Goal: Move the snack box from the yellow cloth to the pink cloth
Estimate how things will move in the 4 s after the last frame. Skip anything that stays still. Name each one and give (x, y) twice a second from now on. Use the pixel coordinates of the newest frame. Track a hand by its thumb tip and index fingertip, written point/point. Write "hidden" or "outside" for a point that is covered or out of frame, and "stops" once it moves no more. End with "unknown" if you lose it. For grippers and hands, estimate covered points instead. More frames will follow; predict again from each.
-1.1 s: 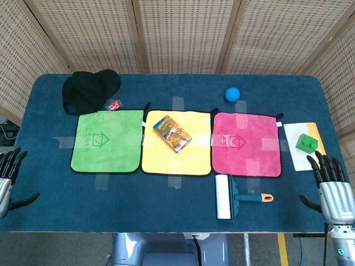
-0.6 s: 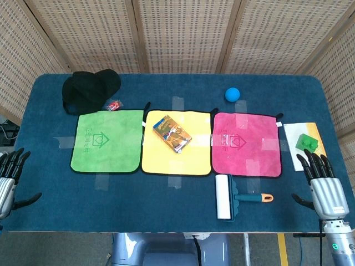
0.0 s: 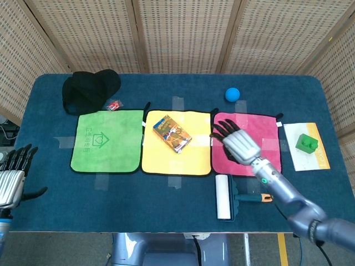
orange snack box: (172, 134) (172, 134) (173, 134) (176, 132) (191, 138) (207, 146) (222, 154) (237, 152) (237, 152)
left robot hand: (47, 188)/(38, 147) (41, 182)/(28, 142) (38, 181)/(24, 141) (37, 180)/(23, 141) (39, 181)/(26, 142) (42, 182)/(29, 143) (45, 184)/(34, 144) (47, 186)/(37, 145) (47, 186)/(37, 145)
right robot hand: (229, 158)/(211, 135) (155, 129)/(155, 119) (160, 145)/(145, 125) (162, 147)/(151, 135) (178, 145)/(168, 136) (196, 148)/(185, 138) (214, 156)/(200, 143) (231, 144)/(225, 131) (248, 126)/(237, 112)

